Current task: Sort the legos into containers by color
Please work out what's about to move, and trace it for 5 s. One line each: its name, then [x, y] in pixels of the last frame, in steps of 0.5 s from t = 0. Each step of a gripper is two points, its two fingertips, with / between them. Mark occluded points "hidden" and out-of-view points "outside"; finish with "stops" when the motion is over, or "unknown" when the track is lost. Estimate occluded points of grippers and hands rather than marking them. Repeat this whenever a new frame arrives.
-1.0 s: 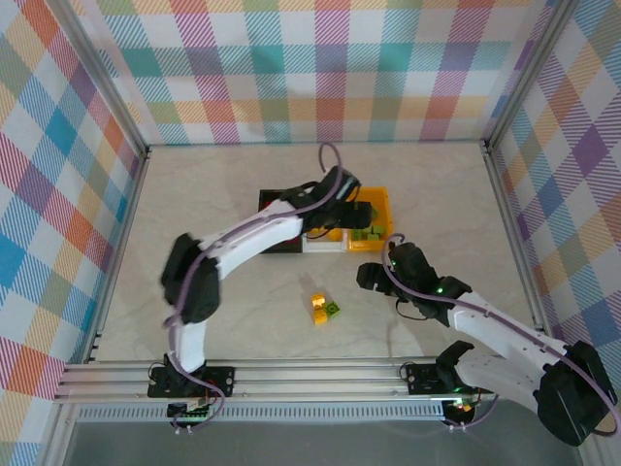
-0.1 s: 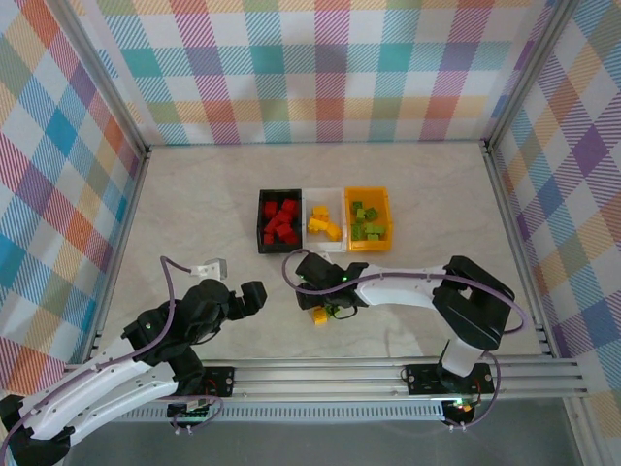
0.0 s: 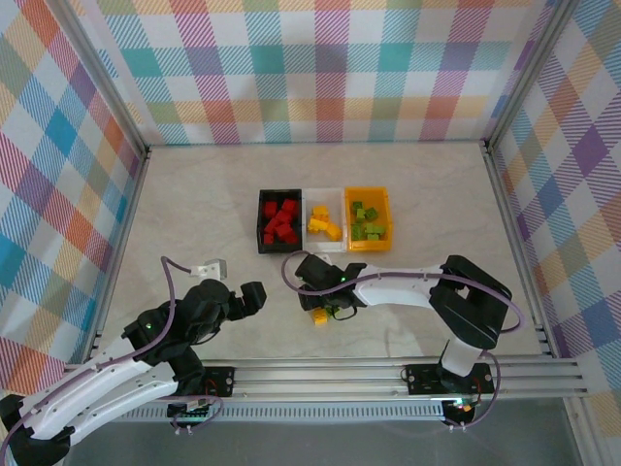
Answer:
yellow lego brick: [319, 317] [319, 317] [319, 317] [319, 317] [319, 317] [319, 317] hidden hidden hidden hidden [334, 216]
robot's left gripper: [228, 294]/[260, 287] [230, 296]/[262, 290] [235, 295]/[269, 291] [243, 298]/[277, 297] [271, 298]/[303, 304] [296, 311]/[323, 323] [312, 311]/[330, 320] [313, 313]/[324, 319] [317, 237]/[330, 239] [318, 213]/[334, 213] [300, 207]/[335, 207]
robot's right gripper: [306, 298]/[326, 292] [310, 292]/[320, 289] [315, 220]/[325, 220] [312, 195]/[335, 198] [324, 213]/[351, 216] [348, 257]/[374, 261] [358, 259]/[384, 265] [361, 258]/[387, 265] [362, 268]/[389, 275] [357, 278]/[383, 283] [330, 296]/[357, 292]

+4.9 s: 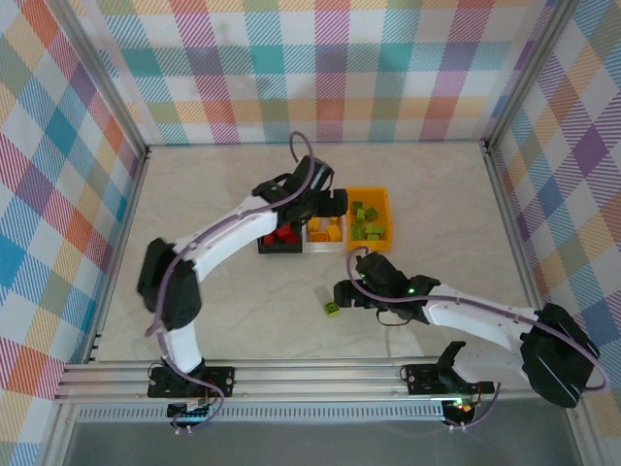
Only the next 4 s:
green lego brick: [332, 308] hidden hidden hidden hidden hidden [360, 223] stops
robot's left gripper: [309, 202]/[341, 202] [249, 266]/[283, 263] [231, 284]/[264, 277] [230, 289]/[263, 282] [229, 291]/[263, 284] [228, 291]/[261, 284] [221, 272]/[256, 265] [174, 230]/[211, 219] [192, 235]/[225, 231]
robot's right gripper: [338, 293]/[365, 291] [321, 309]/[344, 301] [327, 310]/[340, 304] [325, 302]/[335, 298] [343, 272]/[354, 270] [357, 217]/[370, 218] [357, 207]/[390, 211] [392, 231]/[426, 240] [401, 235]/[438, 241]

